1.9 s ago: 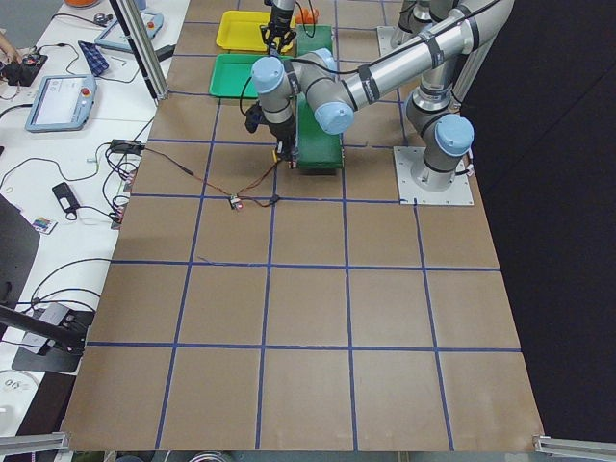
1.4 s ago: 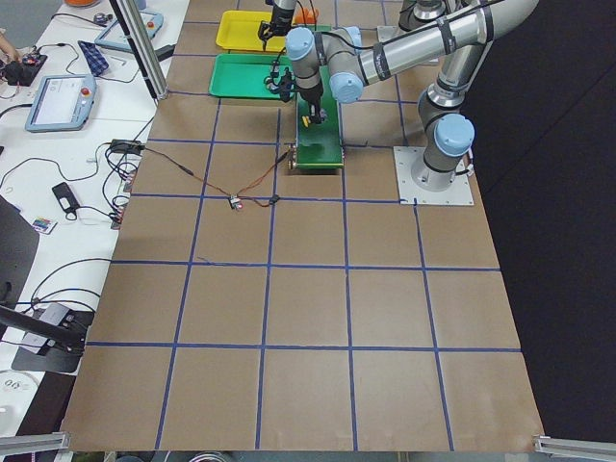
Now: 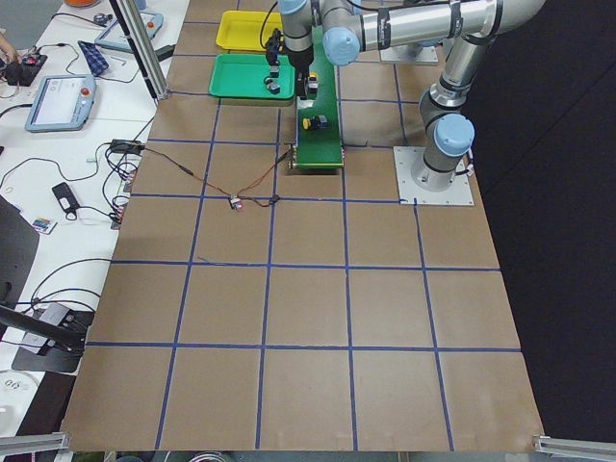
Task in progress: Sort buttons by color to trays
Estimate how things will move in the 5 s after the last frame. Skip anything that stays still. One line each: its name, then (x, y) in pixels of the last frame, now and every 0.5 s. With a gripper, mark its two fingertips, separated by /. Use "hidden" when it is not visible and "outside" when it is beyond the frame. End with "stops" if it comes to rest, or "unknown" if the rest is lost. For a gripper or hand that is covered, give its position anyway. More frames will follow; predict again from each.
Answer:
yellow-capped black push button: (315, 122) (315, 119) (315, 116) (314, 113) (314, 109) (314, 106) (314, 102) (314, 99) (314, 95) (314, 92) (313, 89)
yellow-capped black push button: (312, 83) (312, 80) (312, 78) (312, 75) (312, 72) (312, 68) (312, 65) (312, 62) (312, 58) (297, 46) (285, 38)
robot's left gripper: (305, 103)/(308, 82) (295, 79)/(299, 60) (295, 80)/(299, 61) (295, 77)/(299, 58) (292, 77)/(295, 57) stops
robot's right gripper: (295, 35)/(315, 29) (295, 36)/(314, 29) (297, 42)/(318, 36) (298, 48)/(319, 42) (296, 49)/(317, 45) (298, 51)/(319, 47) (304, 60)/(324, 56) (307, 65)/(327, 60) (310, 66)/(320, 64) (290, 47)/(299, 45) (276, 30)/(284, 28)

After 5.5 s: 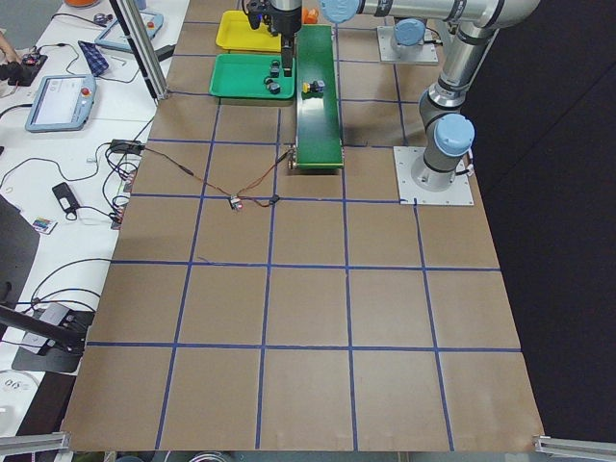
yellow-capped black push button: (313, 87) (313, 83) (313, 80) (313, 76) (313, 73) (312, 70) (312, 67) (312, 64) (312, 61) (312, 59) hidden
robot's right gripper: (270, 33)/(278, 30) (264, 30)/(280, 25) (269, 10)/(285, 5) (284, 1)/outside (295, 18)/(300, 8) (300, 22)/(296, 12) (300, 30)/(297, 19) (303, 36)/(300, 25) (317, 53)/(314, 43) (320, 63)/(318, 53) (317, 59)/(316, 54)

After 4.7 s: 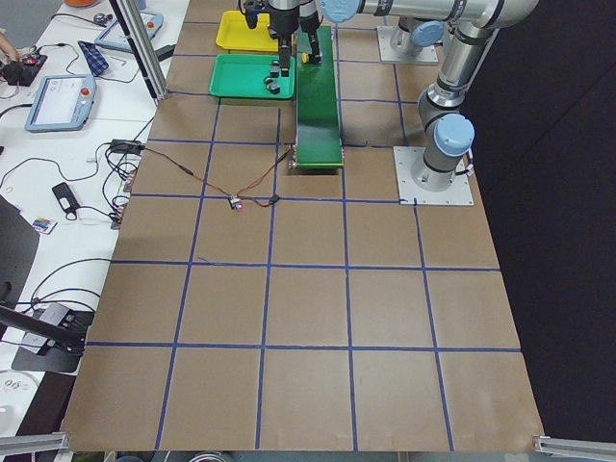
yellow-capped black push button: (312, 58) hidden hidden hidden (258, 38) stops
robot's right gripper: (320, 63)/(318, 54) (314, 57)/(313, 52) (291, 34)/(291, 29) (266, 25)/(267, 20) (270, 17)/(270, 6) outside (311, 4)/outside (310, 0)/outside outside outside outside

